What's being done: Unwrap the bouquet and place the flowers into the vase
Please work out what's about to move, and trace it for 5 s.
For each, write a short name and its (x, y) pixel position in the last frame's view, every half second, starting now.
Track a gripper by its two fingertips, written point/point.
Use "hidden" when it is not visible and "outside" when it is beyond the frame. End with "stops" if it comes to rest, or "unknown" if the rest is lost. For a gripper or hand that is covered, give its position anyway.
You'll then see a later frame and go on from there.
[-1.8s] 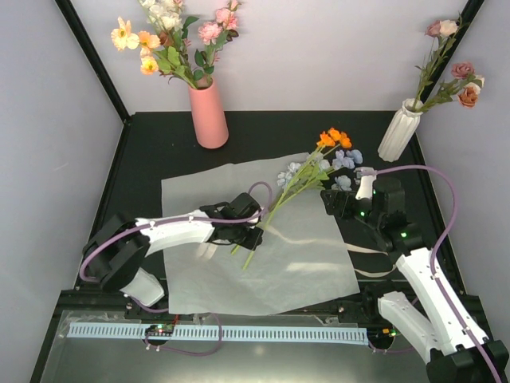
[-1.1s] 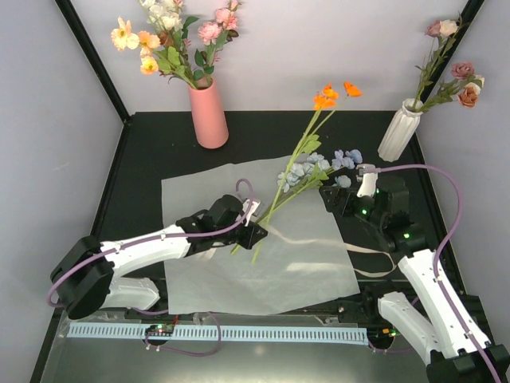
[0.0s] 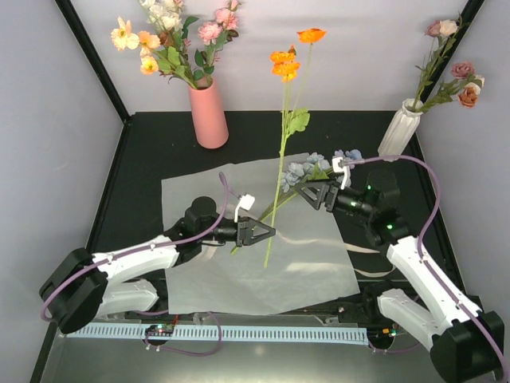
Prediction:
orange poppy stem: (289, 134) (294, 139) (297, 144) (304, 140) (325, 115) (391, 74) (437, 52) (448, 44) (456, 42) (449, 56) (446, 61)
robot's left gripper: (274, 231)/(274, 232) (272, 238)/(273, 239) (270, 242)/(271, 243) (266, 240)/(269, 243) (253, 232)/(267, 245) (237, 225)/(256, 239) (200, 208)/(227, 220) (183, 213)/(213, 222) stops
robot's right gripper: (296, 186)/(305, 183) (277, 159)/(286, 157) (280, 157)/(281, 157) (286, 158)/(287, 158) (300, 146)/(301, 146) (386, 80)/(387, 80) (462, 26)/(464, 26) (483, 7)/(485, 7) (472, 24)/(473, 24) (448, 45)/(454, 47) (425, 56)/(456, 68)

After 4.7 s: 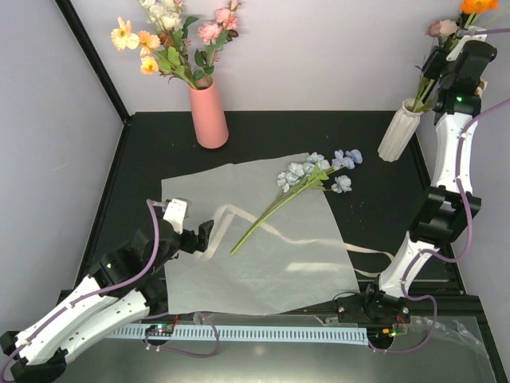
robot's left gripper: (183, 213)/(213, 222) (183, 213)/(213, 222) (183, 213)/(213, 222) (189, 212)/(218, 223) (219, 207)/(242, 220) (254, 211)/(264, 220) (258, 217)/(263, 223) (260, 220)/(262, 223) (261, 221)/(263, 223) (261, 222)/(263, 225) (263, 219)/(264, 221)
robot's right gripper: (436, 49)/(458, 55) (423, 63)/(452, 79) (410, 96)/(436, 115) (403, 104)/(430, 123) (344, 143)/(370, 151) (345, 171)/(372, 179) (344, 176)/(372, 183) stops

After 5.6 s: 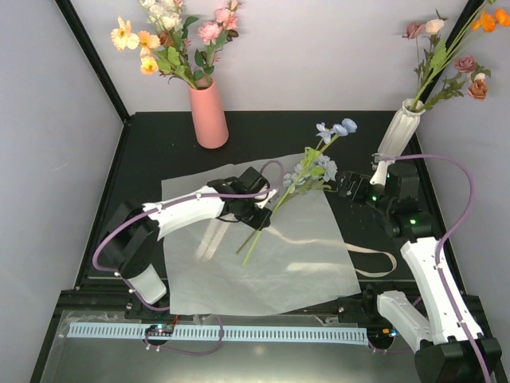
blue poppy stem: (303, 180) (308, 172) (318, 166) (321, 168) (324, 170) (334, 152) (365, 109) (433, 59) (465, 33) (464, 36) (451, 49)
robot's left gripper: (267, 224)/(268, 225) (279, 225)/(280, 226) (283, 229)/(284, 229) (286, 233)/(287, 234) (287, 235)/(288, 235) (286, 235)/(288, 238) (243, 214)/(265, 232) (209, 215)/(236, 230) (198, 216)/(226, 228) stops
robot's right gripper: (336, 175)/(362, 181) (322, 179)/(341, 185) (317, 176)/(327, 181) (313, 175)/(319, 178) (314, 173)/(317, 175) (316, 173)/(316, 173) (347, 128)/(348, 128) (425, 71)/(426, 71) (483, 6)/(485, 6) (487, 12)/(488, 12) (456, 44)/(457, 44)

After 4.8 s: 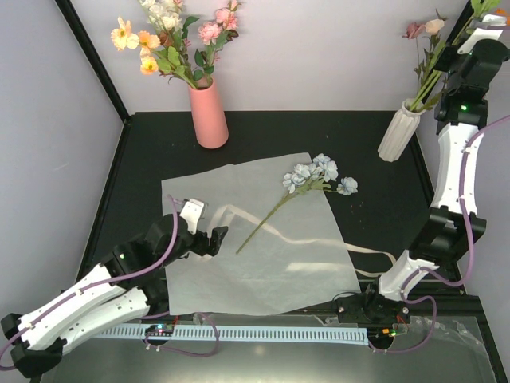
blue poppy stem: (454, 46) (445, 56) (437, 64) (432, 65) (427, 65) stops
pale blue rose stem: (300, 192) (300, 192) (300, 192) (300, 192) (300, 192) (300, 192) (300, 192) (300, 189) (297, 174) (277, 137) (268, 130)
robot's left gripper: (199, 217)/(227, 229) (200, 217)/(228, 229) (200, 217)/(227, 229) (200, 217)/(228, 229) (216, 219)/(241, 235) (242, 227)/(254, 236) (246, 229)/(254, 236) (254, 230)/(255, 231) (250, 215)/(251, 216) (240, 203)/(241, 203) (237, 211)/(238, 211)
robot's right gripper: (466, 34)/(467, 35) (441, 61)/(442, 61) (427, 79)/(430, 80) (424, 67)/(443, 75) (435, 54)/(463, 67) (377, 134)/(399, 145) (357, 155)/(377, 163) (355, 158)/(376, 165) (348, 159)/(368, 165) (310, 165)/(326, 161) (267, 185)/(281, 174)

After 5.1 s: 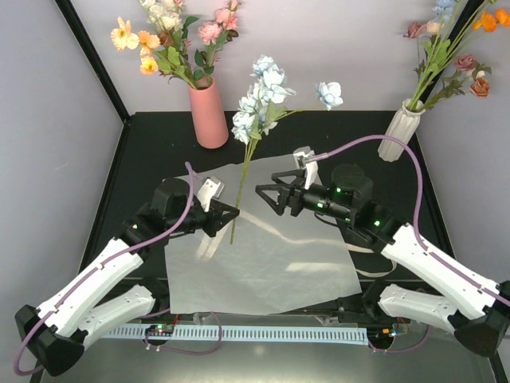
pale blue rose stem: (267, 130) (265, 135) (266, 137) (280, 125) (356, 69) (443, 34) (453, 34) (448, 48) (441, 58) (434, 69) (428, 76)
robot's left gripper: (237, 211)/(238, 212) (237, 218)/(238, 218) (238, 221)/(238, 222) (230, 215)/(243, 232) (203, 213)/(225, 227) (194, 215)/(219, 226) stops
robot's right gripper: (257, 188)/(273, 176) (243, 173)/(257, 166) (244, 165)/(248, 162) (248, 162)/(248, 161) (326, 97)/(327, 97) (424, 41)/(425, 41) (454, 37)/(455, 37) (448, 46)/(449, 46) (432, 66)/(433, 66) (419, 87)/(420, 87) (412, 98)/(414, 99)

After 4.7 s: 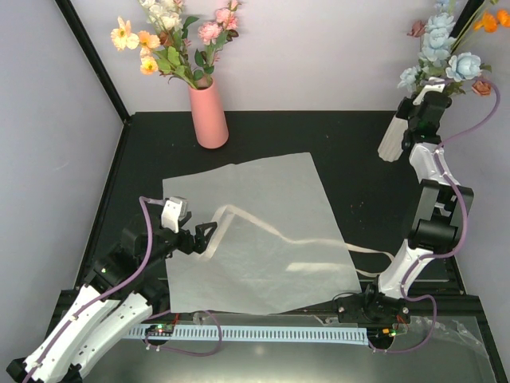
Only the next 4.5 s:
pale blue rose stem: (430, 74) (426, 78) (423, 80) (420, 82) stops
robot's left gripper: (191, 214)/(216, 224) (191, 214)/(216, 224) (190, 215)/(216, 224) (190, 214)/(216, 224) (190, 214)/(216, 223) (179, 192)/(209, 198) (154, 180)/(187, 181) (153, 183)/(183, 183) (160, 178)/(189, 181) (160, 173)/(189, 176)
robot's right gripper: (415, 95)/(416, 95) (408, 101)/(414, 103) (408, 89)/(428, 96) (406, 86)/(435, 96) (369, 138)/(397, 144) (358, 156)/(386, 159) (352, 171)/(381, 170) (352, 178)/(381, 177) (351, 175)/(380, 174) (346, 174)/(374, 171)

